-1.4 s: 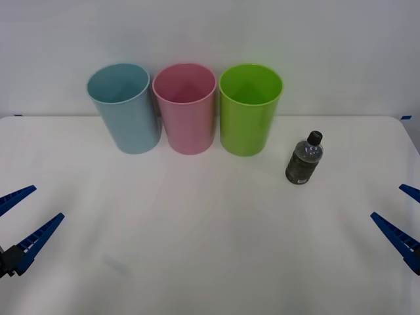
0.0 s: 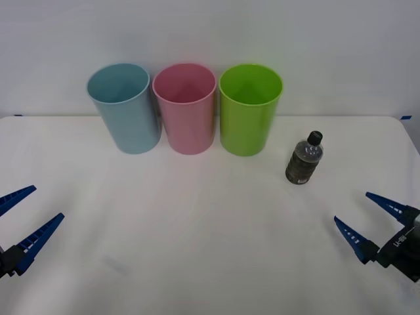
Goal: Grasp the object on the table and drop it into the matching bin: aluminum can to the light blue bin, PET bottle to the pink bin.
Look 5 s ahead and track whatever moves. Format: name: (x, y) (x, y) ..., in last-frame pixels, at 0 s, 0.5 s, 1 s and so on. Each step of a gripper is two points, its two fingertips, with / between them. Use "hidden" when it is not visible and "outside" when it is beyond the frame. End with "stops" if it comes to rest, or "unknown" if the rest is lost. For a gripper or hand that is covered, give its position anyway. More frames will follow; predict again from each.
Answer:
dark PET bottle with black cap: (304, 159) (304, 159) (304, 159) (304, 159) (304, 159) (304, 159) (304, 159) (304, 158) (297, 154) (282, 156) (267, 148)
robot's right gripper: (340, 218)/(369, 195) (321, 206)/(352, 188) (306, 191)/(339, 176) (294, 178)/(328, 166) (289, 168)/(324, 157) (284, 161)/(318, 151) (281, 156)/(314, 147) (291, 153)/(304, 150) (289, 151)/(298, 148) (271, 151)/(279, 148) (251, 150)/(259, 146)

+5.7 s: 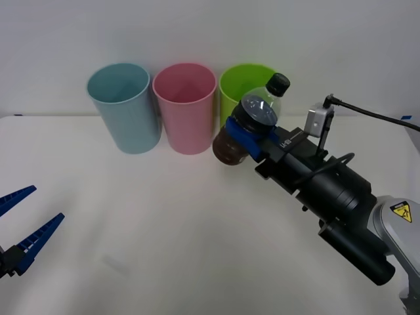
dark PET bottle with black cap: (249, 122) (232, 93) (215, 62) (198, 46) (188, 36) (185, 38) (184, 72) (181, 120) stops
robot's right gripper: (231, 116)/(239, 113) (213, 88)/(222, 85) (196, 58)/(205, 54) (183, 38)/(193, 36) (175, 28)/(185, 27) (171, 29)/(183, 28) (159, 32)/(199, 28) (172, 43)/(212, 36) (200, 78)/(238, 64) (247, 131)/(283, 110) (292, 171)/(326, 145)

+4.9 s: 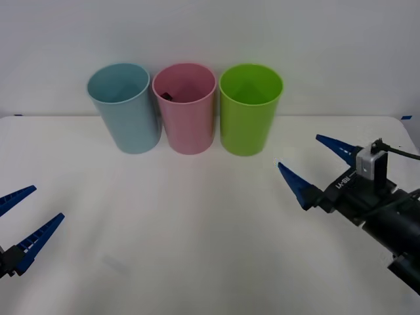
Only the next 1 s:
robot's right gripper: (281, 160)/(316, 136) (319, 203)/(351, 173) (341, 236)/(369, 202)

